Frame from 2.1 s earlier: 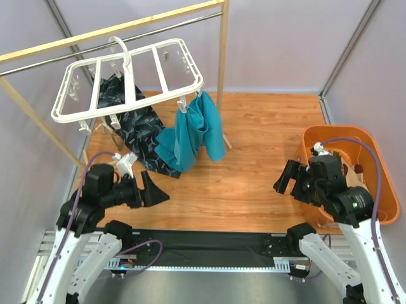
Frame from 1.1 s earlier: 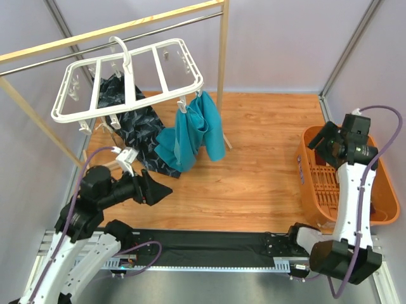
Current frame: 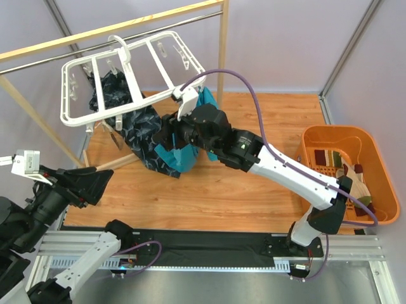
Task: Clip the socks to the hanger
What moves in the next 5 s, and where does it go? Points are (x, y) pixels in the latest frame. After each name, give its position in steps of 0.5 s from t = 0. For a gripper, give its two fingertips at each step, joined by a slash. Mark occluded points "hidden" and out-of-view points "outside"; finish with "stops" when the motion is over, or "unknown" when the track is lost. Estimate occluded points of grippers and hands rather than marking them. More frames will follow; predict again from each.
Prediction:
white plastic clip hanger: (129, 80) (137, 77) stops
teal cloth: (190, 132) (192, 127) (194, 126) stops
dark patterned cloth: (133, 123) (136, 129) (137, 132) (136, 132) (136, 132) (135, 131) (134, 129) (135, 127) stops
robot's left gripper: (95, 168)/(112, 170) (121, 144)/(135, 145) (122, 126)/(138, 127) (120, 125)/(136, 126) (120, 125)/(137, 127) (120, 126)/(136, 128) (125, 134)/(139, 137) (140, 126)/(149, 129) (147, 115)/(157, 117) (121, 132)/(132, 136) (103, 150)/(118, 154)
robot's right gripper: (156, 134)/(168, 127) (188, 104)/(201, 99) (181, 114)/(190, 105) (166, 119)/(171, 105) (158, 115)/(162, 104) (152, 115)/(154, 108) (153, 113)/(153, 113) (156, 114)/(156, 114) (155, 114)/(155, 114) (159, 111)/(160, 111) (162, 115)/(165, 112)

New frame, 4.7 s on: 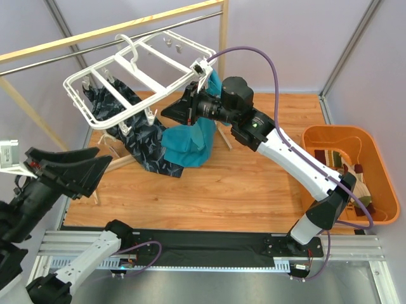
robot's left gripper: (98, 148)/(111, 155) (110, 141)/(126, 144) (112, 131)/(128, 135) (115, 129)/(130, 132) (110, 142)/(125, 147) (132, 146)/(143, 151) (114, 139)/(126, 143) (96, 138)/(112, 141) (102, 135)/(118, 138) stops
robot's right gripper: (162, 111)/(163, 111) (161, 119)/(165, 114) (157, 124)/(161, 113) (147, 125)/(152, 114) (147, 119)/(152, 111) (154, 114)/(156, 111) (150, 121)/(155, 113) (148, 130)/(157, 119) (145, 134)/(155, 124) (145, 122)/(155, 111) (141, 126)/(152, 115)

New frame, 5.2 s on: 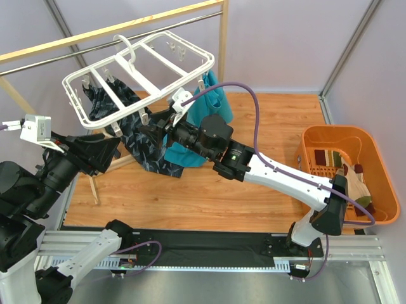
white plastic clip hanger: (137, 79) (137, 79) (137, 79) (141, 78) (149, 74) (151, 71) (151, 71) (150, 73) (147, 75) (149, 74) (154, 72)
robot's left gripper: (103, 134)/(119, 138) (106, 135)/(121, 138) (109, 137)/(123, 140) (134, 130)/(143, 133) (144, 117)/(152, 117) (148, 117)/(157, 115) (150, 117)/(157, 112) (133, 122)/(139, 118) (149, 120)/(158, 119) (143, 114)/(151, 110) (148, 111)/(157, 107)
robot's right gripper: (139, 127)/(150, 116) (140, 122)/(148, 114) (144, 118)/(146, 116) (148, 113)/(151, 112) (155, 127)/(157, 125) (158, 129)/(160, 127) (159, 129)/(161, 127) (159, 125)/(161, 124) (162, 123)/(164, 122) stops

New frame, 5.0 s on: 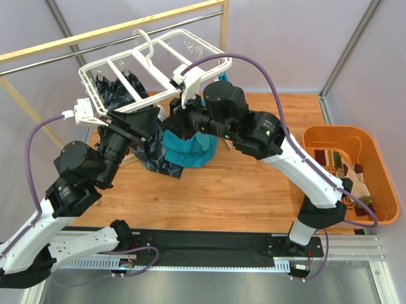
robot's left gripper: (149, 111)/(157, 107) (153, 112)/(160, 109) (151, 117)/(163, 115) (153, 112)/(164, 107) (153, 114)/(162, 108) (153, 113)/(159, 110) (156, 113)/(161, 111) (157, 112)/(161, 111) (155, 113)/(159, 111) (147, 115)/(150, 112) (142, 117)/(145, 115)
robot's right gripper: (162, 123)/(165, 121) (163, 123)/(165, 121) (163, 125)/(165, 123) (164, 123)/(166, 121) (164, 123)/(166, 121) (163, 125)/(165, 122) (163, 125)/(164, 123) (162, 127)/(165, 122) (160, 143)/(174, 122) (221, 141)/(242, 129) (327, 146)/(337, 154)

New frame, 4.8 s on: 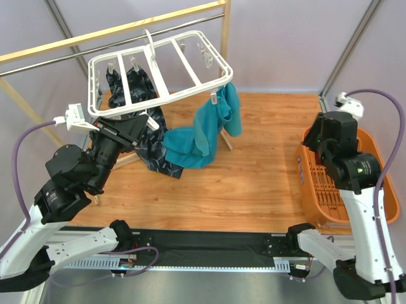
teal cloth: (204, 130) (205, 130) (206, 130) (206, 130) (206, 130) (206, 130) (206, 130) (208, 136) stops
robot's left gripper: (143, 117)/(146, 115) (146, 118)/(149, 116) (147, 120)/(150, 118) (147, 120)/(150, 118) (149, 120)/(152, 118) (150, 120)/(153, 118) (149, 120)/(152, 118) (148, 127)/(150, 125) (145, 130)/(147, 129) (151, 128)/(153, 128) (154, 127)/(157, 127)
robot's right gripper: (307, 134)/(317, 138) (326, 156)/(337, 169) (343, 151)/(348, 169) (343, 151)/(343, 169) (341, 159)/(341, 168) (340, 163)/(340, 163) (334, 144)/(337, 149) (335, 144)/(342, 147) (334, 147)/(345, 148) (323, 160)/(333, 161) (325, 154)/(330, 155)

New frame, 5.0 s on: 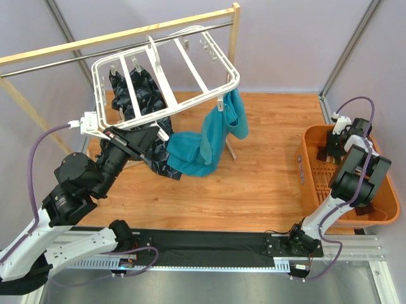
beige striped sock with maroon cuff: (344, 171) (344, 173) (336, 162) (318, 151) (272, 159) (242, 181) (187, 180) (188, 162) (186, 161) (182, 159) (185, 156)
robot's left gripper: (154, 127)/(157, 127) (152, 128)/(155, 127) (150, 130)/(153, 129) (147, 131)/(149, 130) (149, 132)/(151, 131) (154, 130)/(157, 130) stops
robot's right gripper: (325, 154)/(329, 154) (329, 158)/(329, 158) (335, 143)/(335, 143) (318, 138)/(318, 138) (283, 142)/(283, 142) (244, 157)/(244, 157) (192, 160)/(192, 160) (181, 146)/(181, 146) (180, 145)/(180, 145) (182, 141)/(182, 141) (189, 136)/(189, 136)

